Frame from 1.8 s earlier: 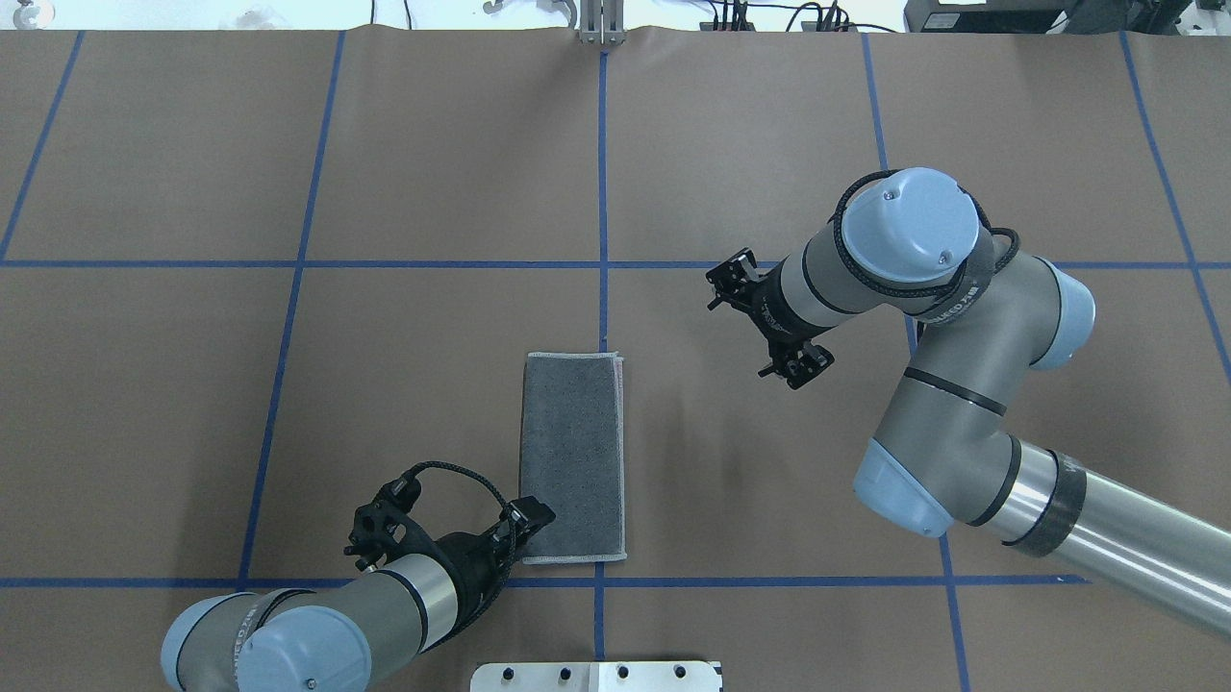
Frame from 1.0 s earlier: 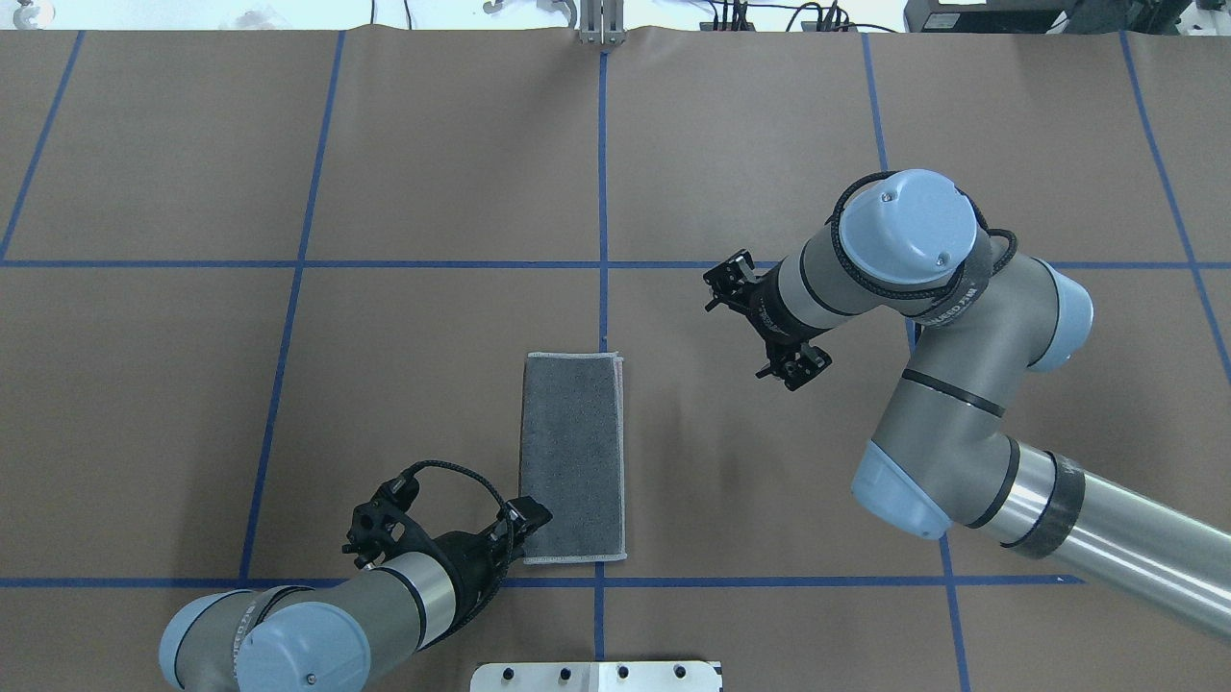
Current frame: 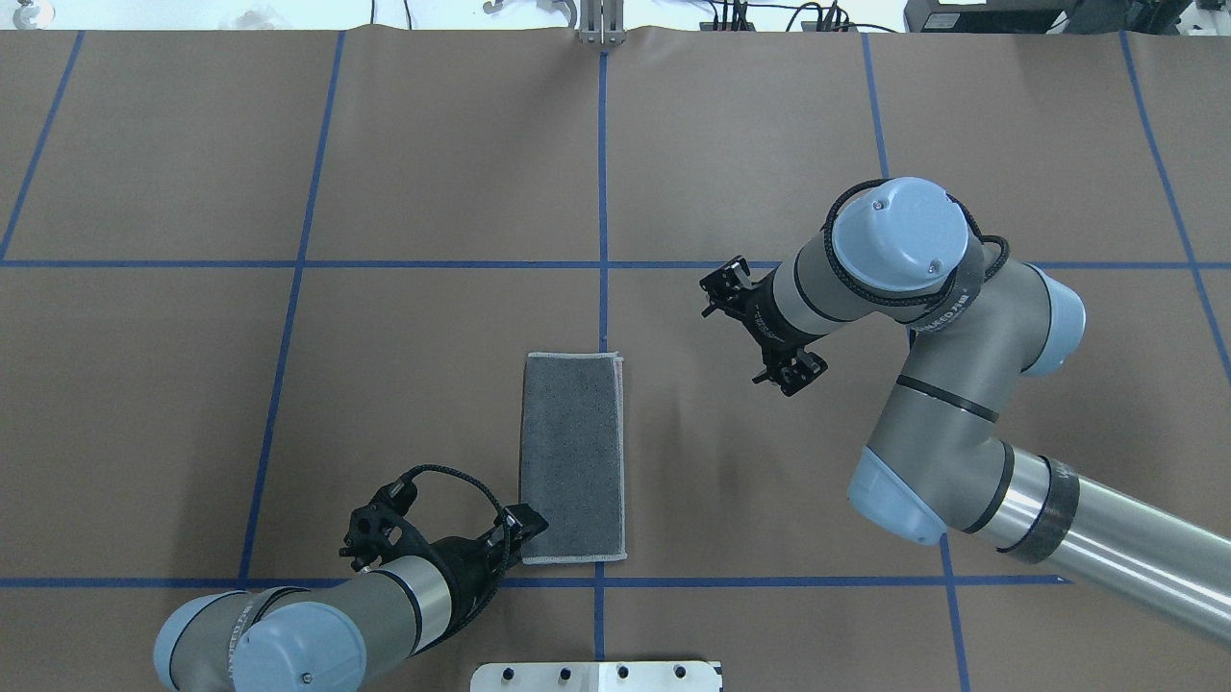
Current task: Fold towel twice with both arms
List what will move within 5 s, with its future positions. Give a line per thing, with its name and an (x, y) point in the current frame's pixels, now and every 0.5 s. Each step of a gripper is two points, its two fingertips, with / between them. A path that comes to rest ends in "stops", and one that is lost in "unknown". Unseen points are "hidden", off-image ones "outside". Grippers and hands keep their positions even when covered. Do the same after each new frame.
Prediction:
grey and pink towel: (573, 457) (573, 457) (573, 457) (573, 457) (573, 457) (573, 448) (573, 437) (573, 425) (579, 407) (585, 389) (587, 376)
robot's left gripper: (516, 552)/(543, 520) (525, 546)/(538, 531) (525, 546)/(536, 533) (515, 559)/(540, 529) (526, 552)/(539, 538) (535, 546)/(535, 546) (543, 525)/(544, 524) (534, 460)/(534, 459) (534, 416)/(535, 415) (558, 372)/(558, 371) (574, 337)/(574, 336)
robot's right gripper: (710, 315)/(757, 375) (709, 316)/(756, 376) (708, 318)/(755, 378) (707, 318)/(754, 378) (706, 319)/(753, 379) (705, 319)/(752, 379) (708, 319)/(755, 379) (708, 319)/(755, 379) (709, 319)/(756, 379) (728, 313)/(774, 373) (737, 311)/(783, 371)

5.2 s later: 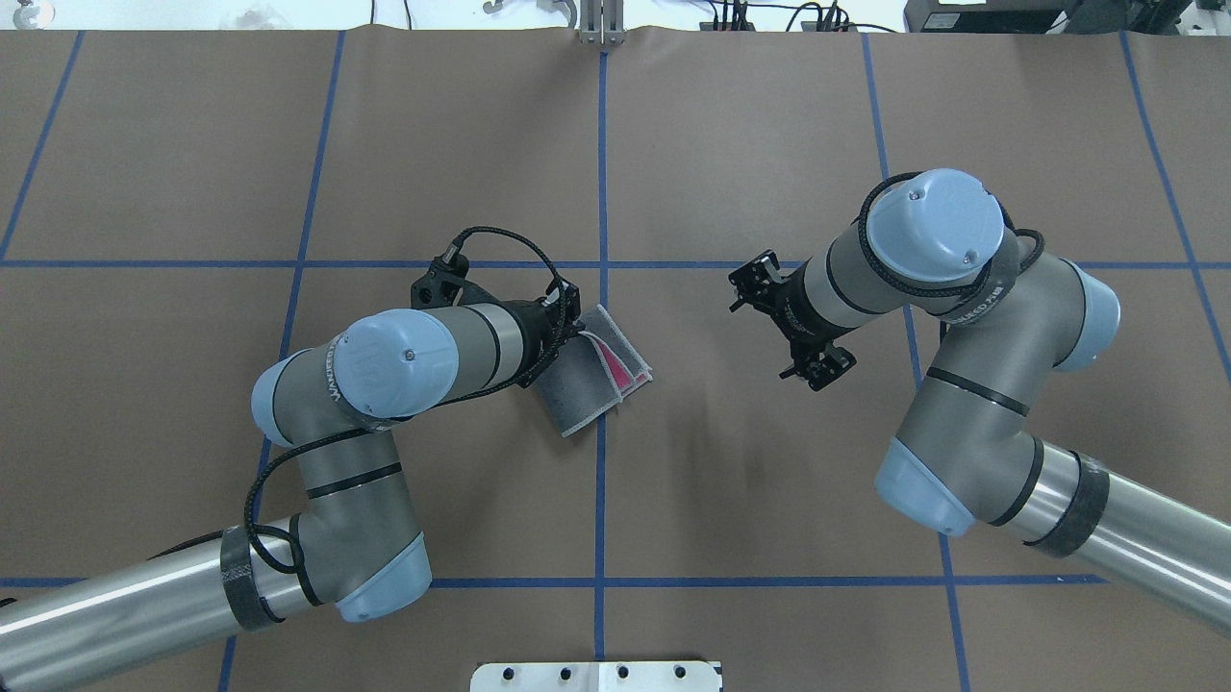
robot's left gripper: (576, 327)/(576, 326) (576, 316)/(577, 315) (589, 304)/(590, 304) (612, 284)/(617, 275) (595, 283)/(626, 225) (547, 273)/(581, 208) (497, 265)/(531, 197) stops
robot's right gripper: (738, 310)/(784, 370) (738, 311)/(784, 371) (738, 312)/(785, 372) (740, 312)/(786, 372) (737, 315)/(783, 375) (690, 329)/(736, 388) (637, 317)/(677, 373) (619, 331)/(652, 375) (620, 342)/(647, 377) stops

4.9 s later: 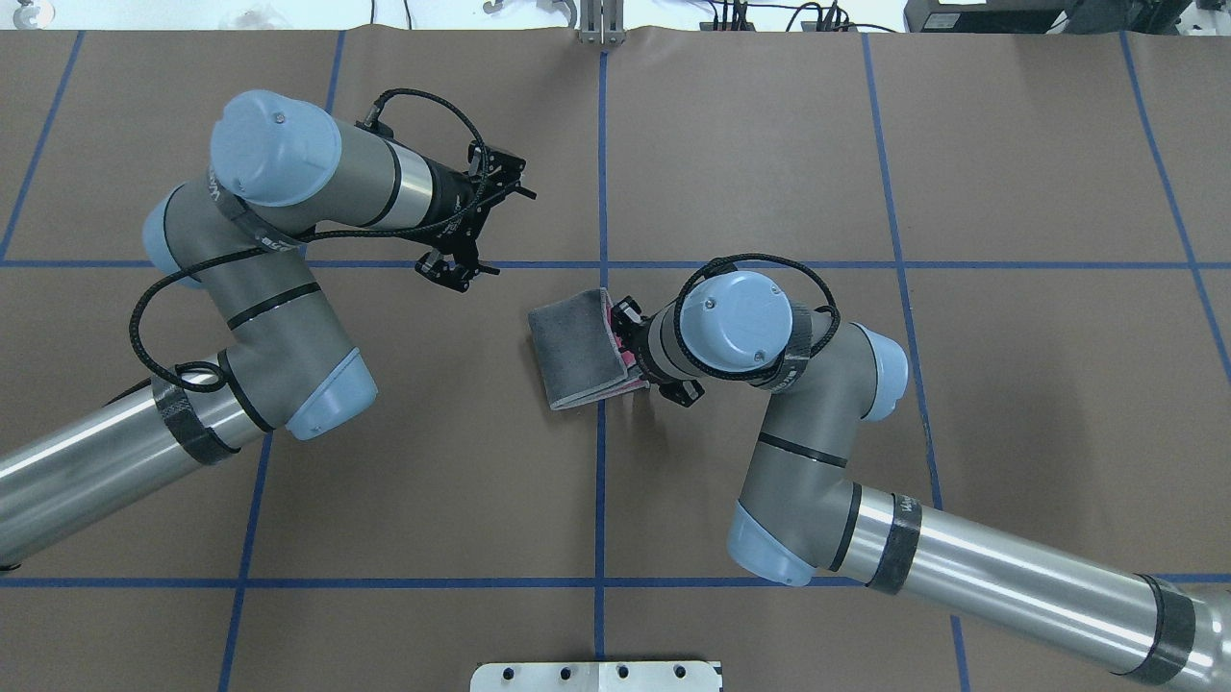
robot's right gripper: (625, 348)/(646, 374) (628, 350)/(644, 370) (629, 349)/(644, 368) (631, 352)/(640, 363) (635, 358)/(635, 358) (637, 360)/(637, 360) (647, 365)/(647, 365) (647, 365)/(647, 365) (646, 363)/(647, 365) (635, 345)/(664, 382) (619, 344)/(660, 402)

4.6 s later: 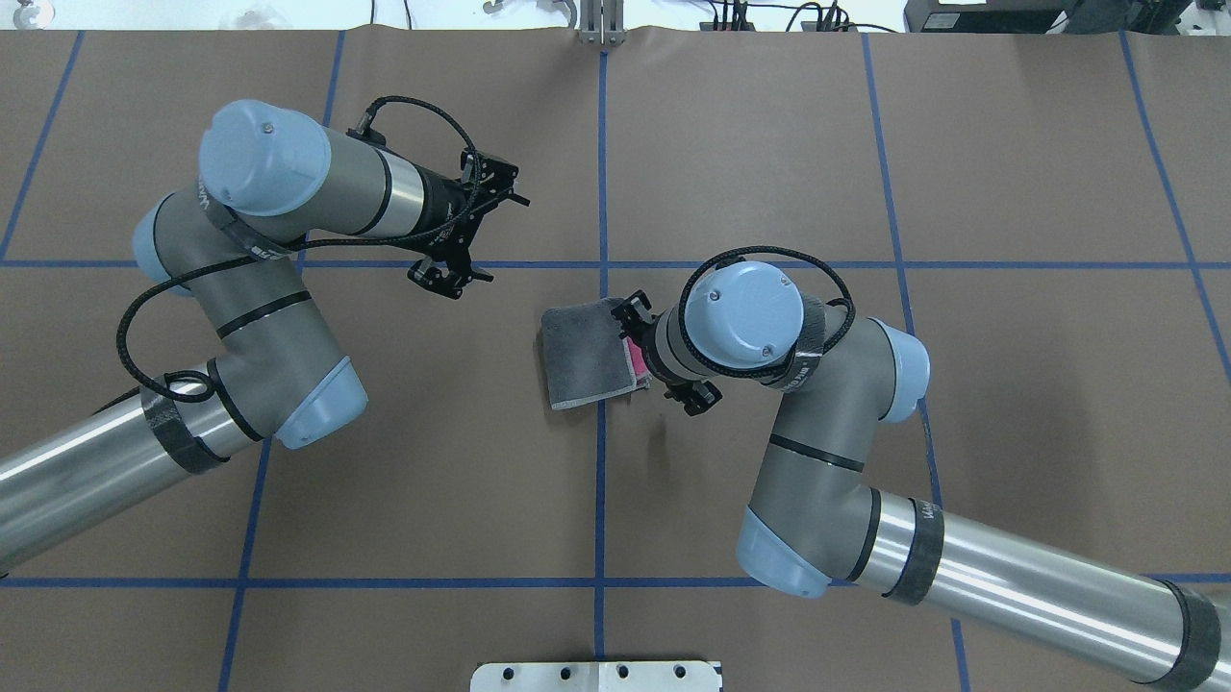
robot's right gripper: (629, 339)/(667, 388) (619, 348)/(657, 404) (614, 354)/(634, 391) (621, 365)/(630, 382) (624, 376)/(624, 376) (625, 380)/(625, 380) (628, 380)/(635, 392) (620, 368)/(644, 405) (625, 378)/(639, 400) (630, 390)/(630, 390) (631, 380)/(631, 380)

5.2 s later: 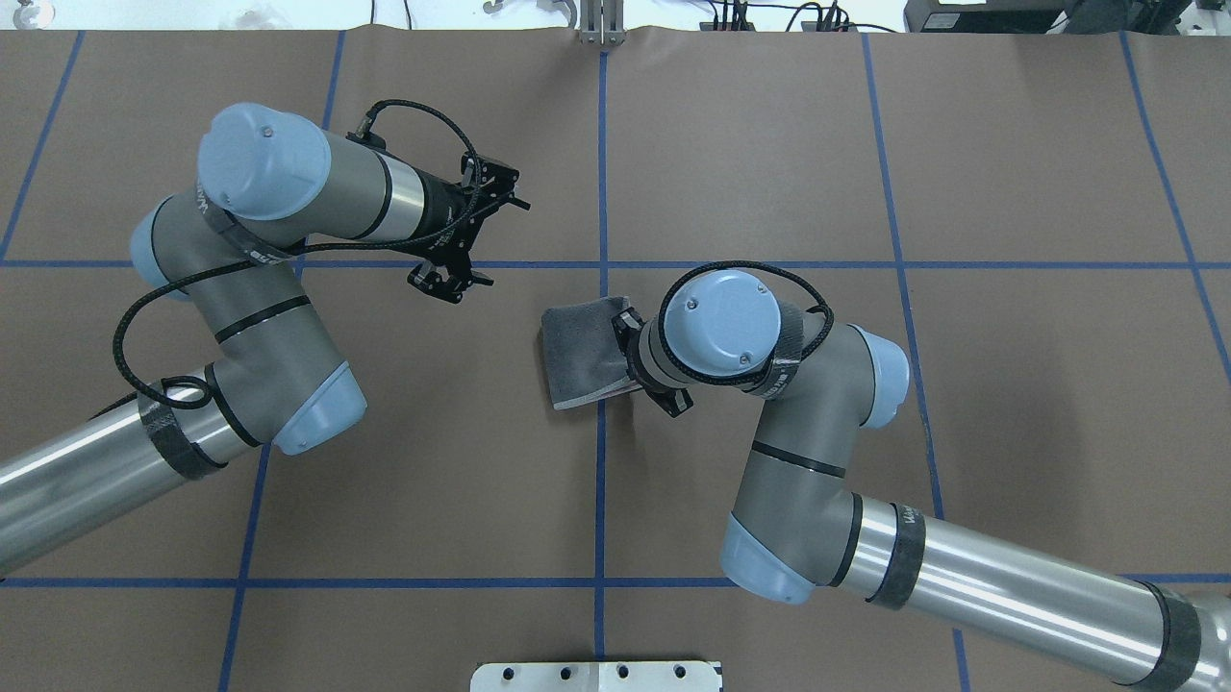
robot's left gripper: (488, 277)/(522, 209) (490, 277)/(523, 208) (490, 276)/(523, 207) (497, 279)/(531, 210) (523, 269)/(557, 201) (439, 285)/(498, 236) (199, 285)/(278, 286) outside/(68, 282) outside outside outside
robot's right gripper: (635, 373)/(635, 373) (649, 367)/(649, 367) (662, 371)/(662, 371) (660, 360)/(671, 377) (687, 314)/(728, 368) (789, 262)/(845, 312) (933, 235)/(1002, 266) (1066, 245)/(1142, 256) (1152, 278)/(1226, 278) (1201, 274)/outside outside

